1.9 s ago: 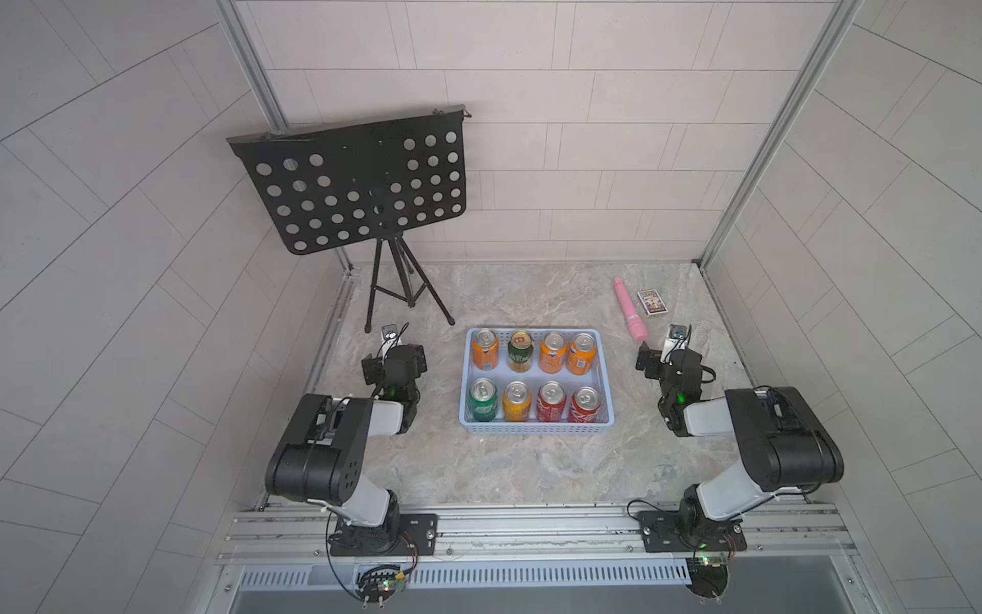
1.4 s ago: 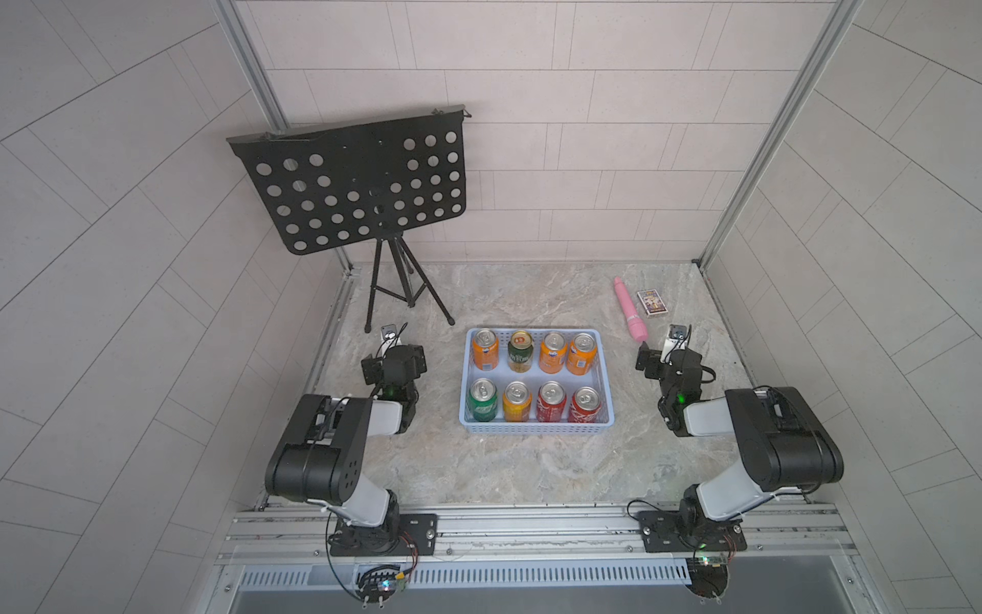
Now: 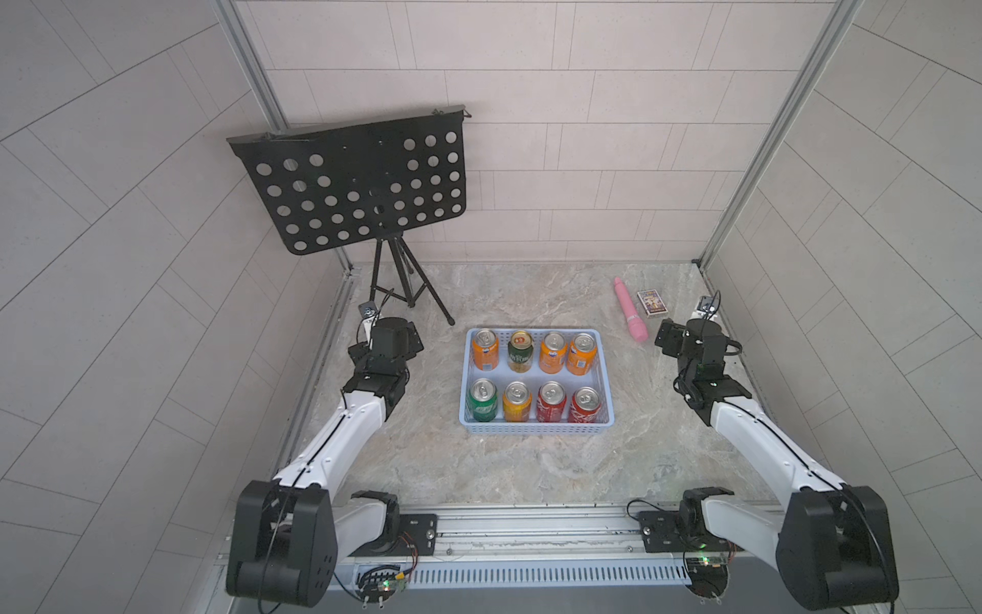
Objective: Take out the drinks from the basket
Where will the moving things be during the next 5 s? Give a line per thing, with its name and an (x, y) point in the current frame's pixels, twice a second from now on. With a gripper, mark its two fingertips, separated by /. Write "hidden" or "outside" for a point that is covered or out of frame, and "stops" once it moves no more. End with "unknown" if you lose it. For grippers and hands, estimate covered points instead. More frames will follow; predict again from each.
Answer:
red cola can: (583, 405) (583, 405) (583, 405) (583, 405) (583, 405) (583, 405) (583, 405) (583, 405) (585, 404) (590, 390) (622, 376)
left gripper: (353, 348)/(417, 333) (379, 318)/(427, 309) (420, 315)/(442, 330) (443, 306)/(452, 327) (450, 307)/(456, 330) stops
right gripper: (663, 325)/(727, 341) (641, 319)/(681, 324) (624, 350)/(638, 328) (610, 364)/(615, 340) (595, 381)/(594, 357) (583, 398)/(578, 373) (580, 409)/(575, 385) (577, 413)/(572, 390) (580, 411)/(577, 390) (587, 395)/(583, 375) (617, 381)/(613, 358)

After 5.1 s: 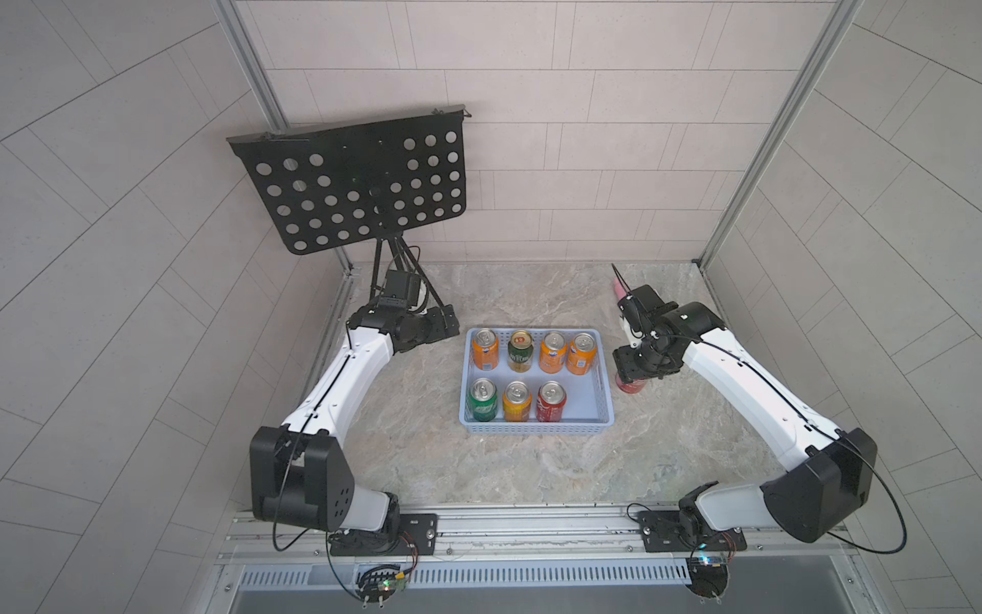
red cola can: (632, 375) (628, 404) stops
right gripper: (626, 379)/(621, 356) (621, 405)/(618, 382) (620, 407)/(617, 384) (617, 402)/(611, 377) (617, 365)/(614, 336) (587, 345)/(585, 320) (575, 346)/(576, 323) (572, 349)/(572, 326) (572, 350)/(573, 328) (573, 351)/(576, 331) (575, 336)/(578, 315)

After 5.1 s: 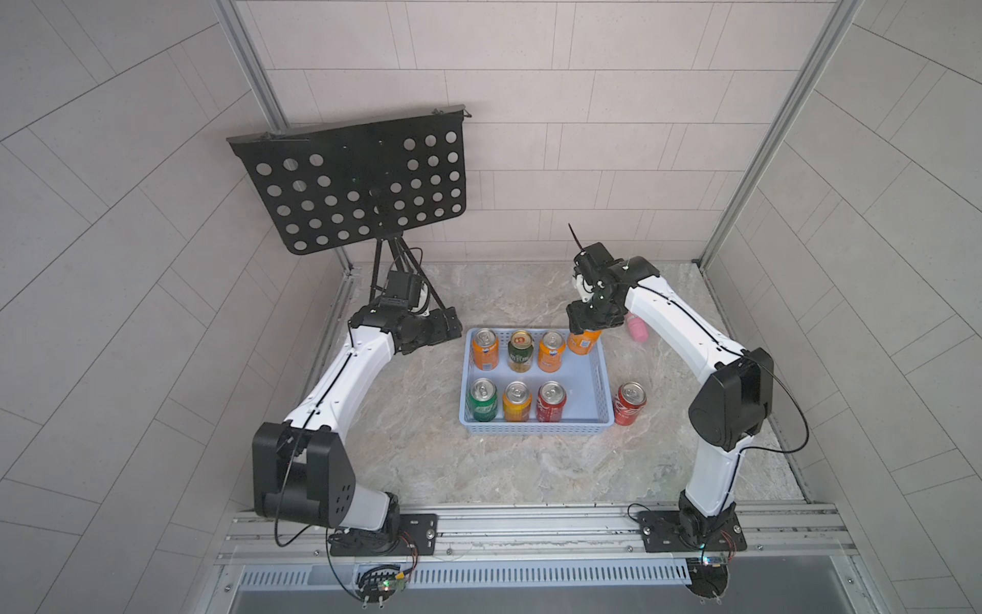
orange Fanta can: (585, 335) (615, 318) (634, 342) (627, 352) stops
right gripper: (575, 332)/(578, 310) (606, 313)/(609, 290) (623, 336)/(626, 315) (616, 346)/(619, 324) (610, 348)/(613, 325) (613, 337)/(613, 313) (619, 323)/(619, 298) (576, 332)/(572, 308) (552, 339)/(549, 315) (544, 343)/(541, 320) (542, 345)/(540, 322)

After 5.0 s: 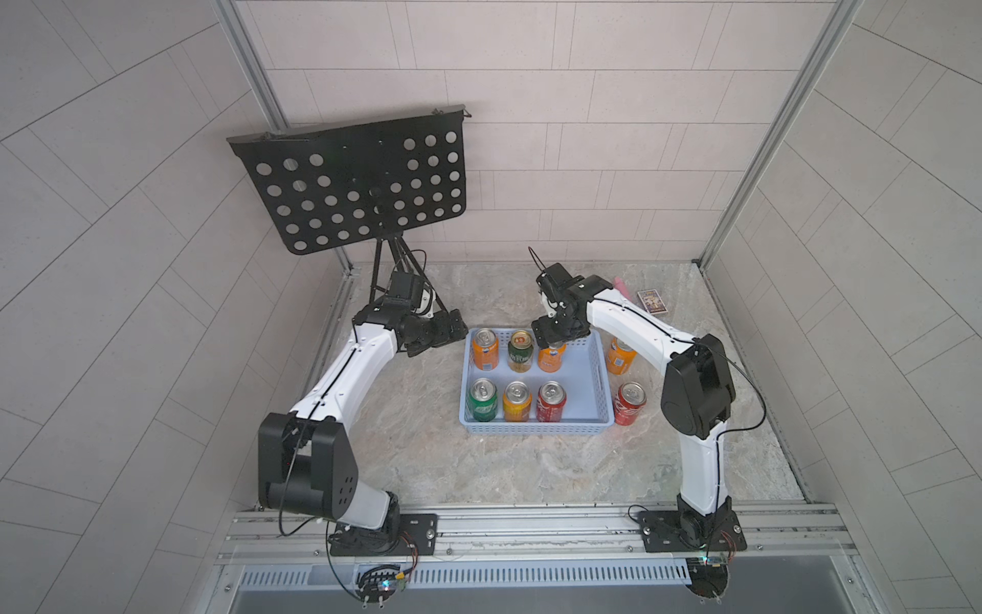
light orange soda can: (552, 352) (552, 352) (554, 349) (563, 329) (570, 297) (568, 299) (563, 306) (564, 314) stops
right gripper: (542, 345)/(540, 322) (542, 349)/(541, 326) (546, 349)/(545, 327) (556, 331)/(555, 307) (564, 299)/(564, 275) (561, 298)/(561, 276) (555, 304)/(557, 284) (555, 313)/(555, 293) (552, 317)/(553, 297) (552, 314)/(550, 291) (564, 295)/(561, 270)

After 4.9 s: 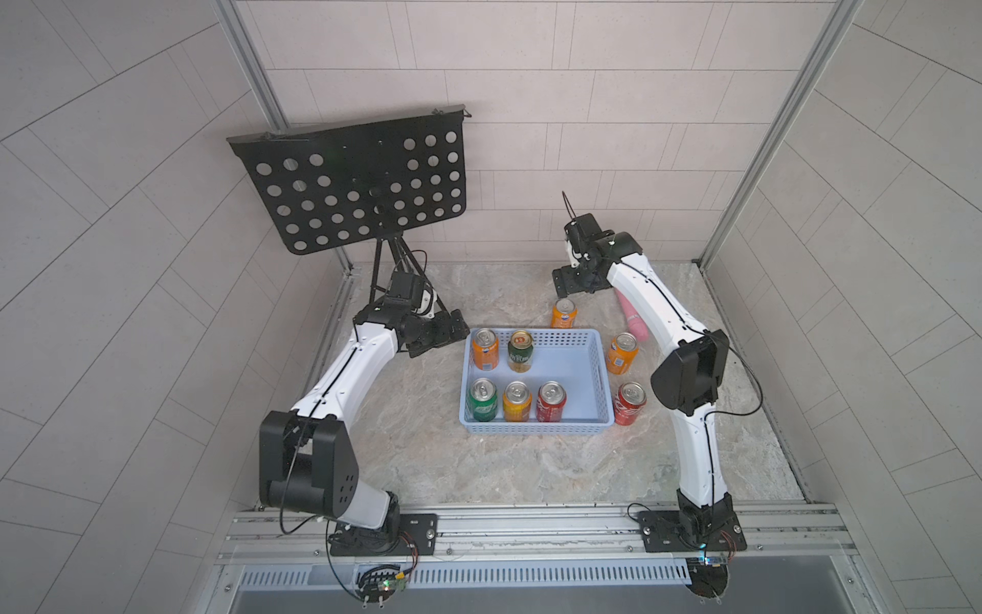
red cola can: (551, 402) (551, 402) (551, 402) (551, 402) (551, 402) (551, 402) (551, 402) (551, 402) (557, 402) (571, 387) (581, 425)
right gripper: (560, 296)/(557, 272) (580, 294)/(577, 268) (582, 346)/(571, 322) (564, 365)/(552, 342) (552, 381)/(542, 358) (552, 402)/(541, 379) (546, 410)/(536, 387) (546, 408)/(537, 388) (554, 408)/(543, 387) (577, 398)/(565, 373) (590, 440)/(576, 416)

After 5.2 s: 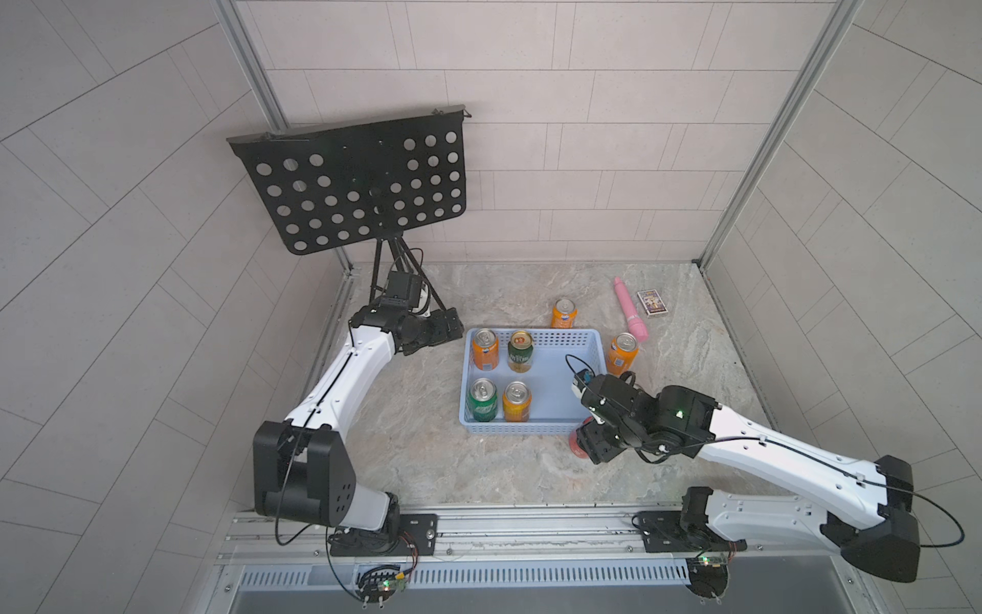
left gripper: (454, 310)/(462, 333) (454, 310)/(462, 333) (454, 310)/(462, 333) (454, 310)/(462, 333) (455, 318)/(464, 341) (456, 339)/(468, 361) (455, 354)/(469, 375) (454, 353)/(468, 375) (454, 353)/(468, 375) (453, 348)/(468, 369) (452, 335)/(467, 357)
right gripper: (595, 457)/(580, 433) (584, 466)/(567, 443) (575, 473)/(557, 450) (567, 471)/(550, 447) (556, 437)/(541, 410) (536, 398)/(524, 372) (512, 404)/(501, 380) (509, 408)/(498, 386) (512, 410)/(501, 389) (516, 411)/(504, 390) (522, 413)/(507, 391)

